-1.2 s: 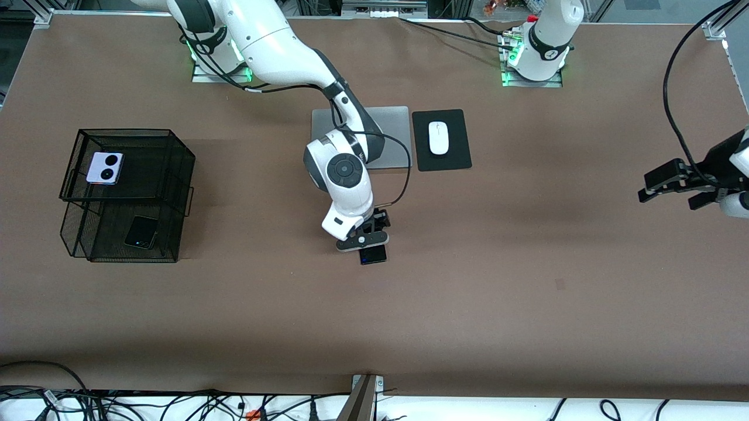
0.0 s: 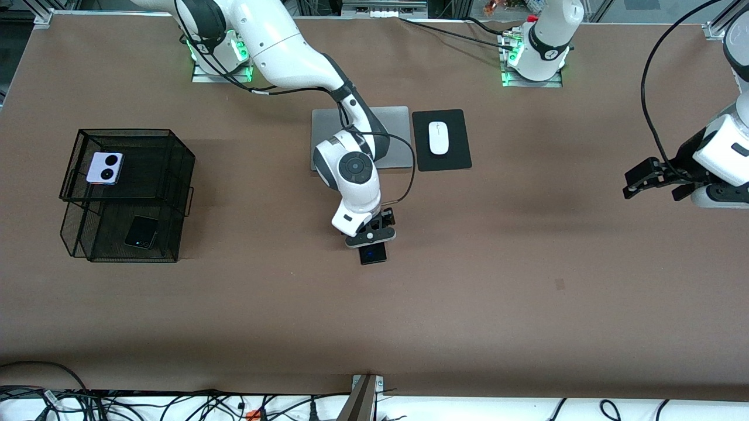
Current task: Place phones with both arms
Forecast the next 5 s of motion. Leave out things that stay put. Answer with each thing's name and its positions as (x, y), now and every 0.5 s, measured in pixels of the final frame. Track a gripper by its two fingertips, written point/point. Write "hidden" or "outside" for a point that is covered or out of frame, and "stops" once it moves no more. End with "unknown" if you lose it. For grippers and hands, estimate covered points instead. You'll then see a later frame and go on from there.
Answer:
black smartphone: (371, 237) (364, 240) (295, 240) (221, 202) (150, 157) (137, 151) (138, 154) (139, 159) (140, 164) stops
robot's left gripper: (626, 194)/(671, 196) (638, 200)/(686, 201) stops
robot's right gripper: (355, 236)/(383, 230) (354, 237)/(379, 232) (285, 235)/(314, 236) (169, 185)/(201, 192) (131, 147)/(160, 156) (121, 131)/(150, 139) (131, 141)/(157, 146) (127, 155)/(153, 160) (124, 158)/(154, 163) (112, 158)/(146, 162) (90, 156)/(130, 158)

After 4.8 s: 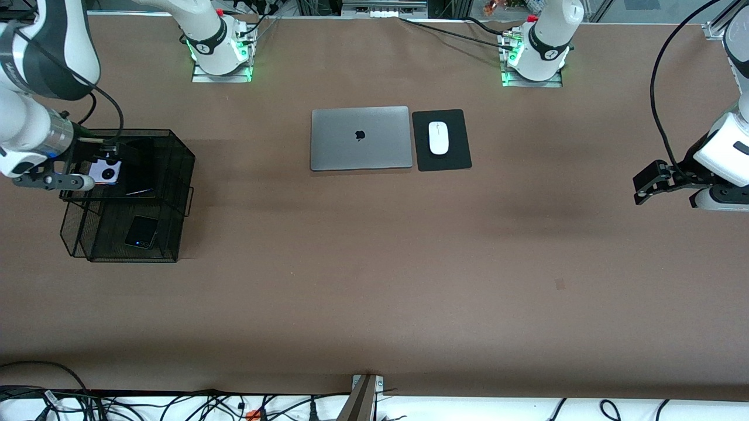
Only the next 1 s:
robot's right gripper: (98, 159)/(135, 162) (79, 153)/(122, 153) (72, 157)/(117, 151)

